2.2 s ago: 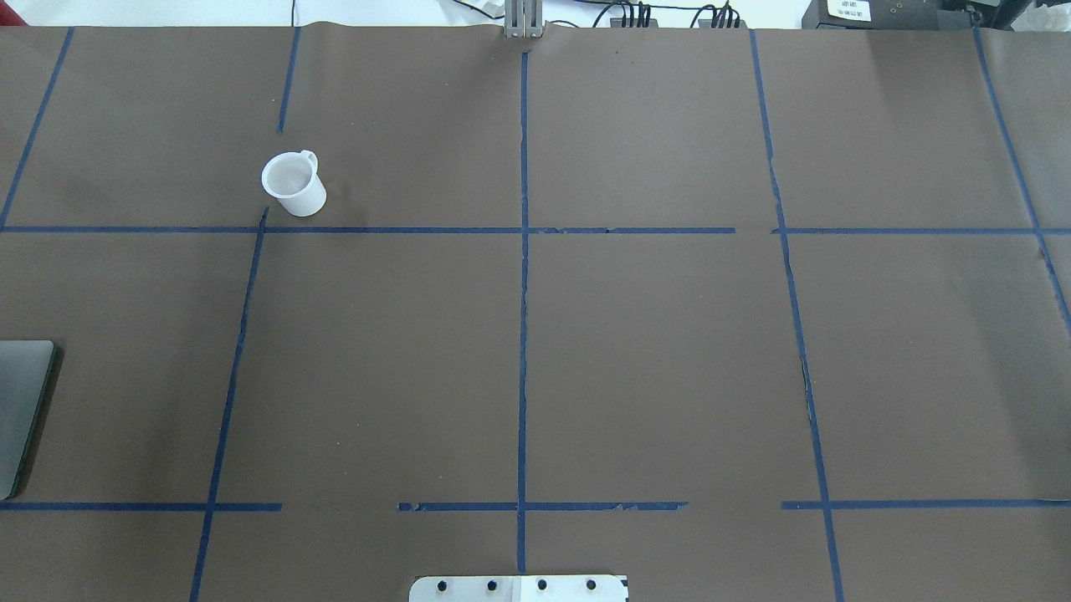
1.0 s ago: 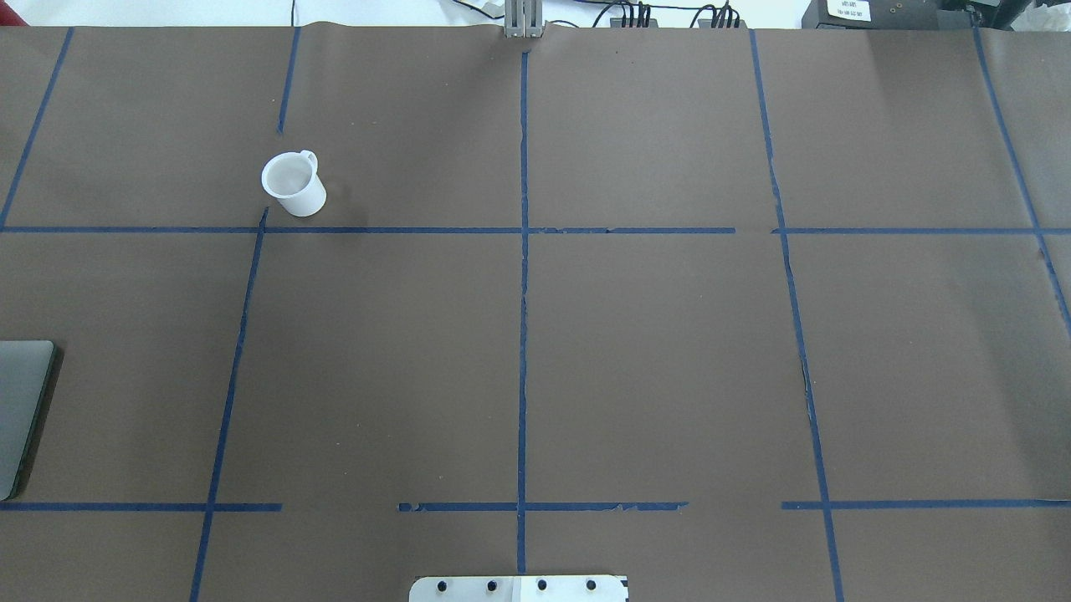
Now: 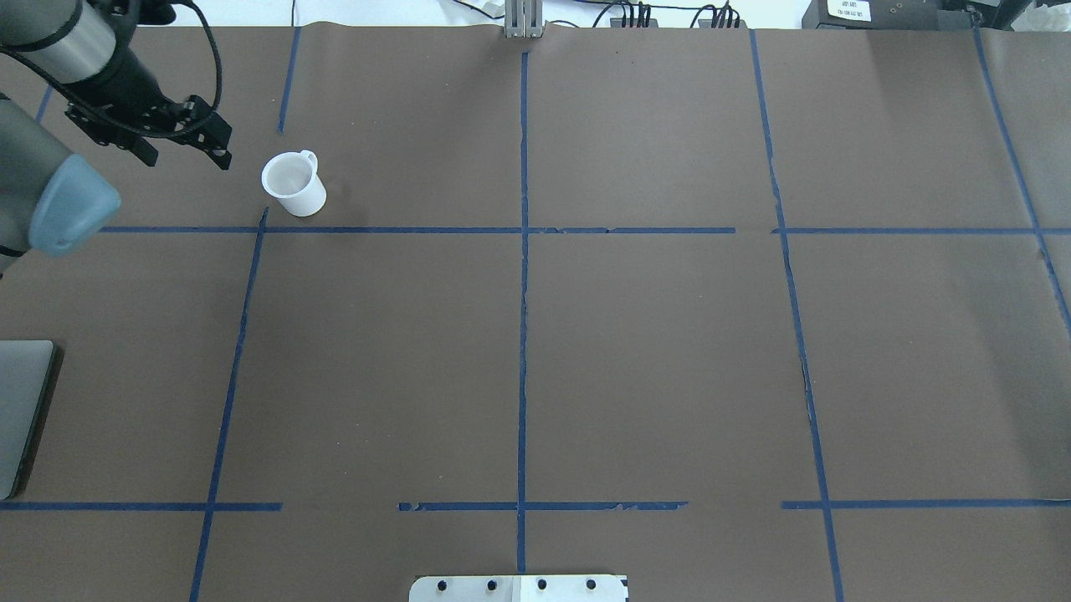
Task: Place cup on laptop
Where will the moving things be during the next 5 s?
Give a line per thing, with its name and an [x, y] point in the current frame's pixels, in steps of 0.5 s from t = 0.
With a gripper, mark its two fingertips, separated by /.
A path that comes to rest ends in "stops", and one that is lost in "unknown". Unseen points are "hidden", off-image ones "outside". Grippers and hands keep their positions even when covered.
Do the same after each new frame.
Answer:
white cup with handle: [295, 182] [295, 182] [295, 182] [295, 182] [295, 182] [280, 169] [255, 146] [126, 170] hidden hidden hidden
robot's left gripper: [165, 160]/[230, 163] [238, 137]/[296, 141] [260, 125]/[315, 130] [278, 151]/[330, 155] [291, 167]/[335, 171] [309, 172]/[322, 173] [274, 133]/[283, 134] [146, 137]/[156, 138] [9, 243]/[20, 244] outside outside

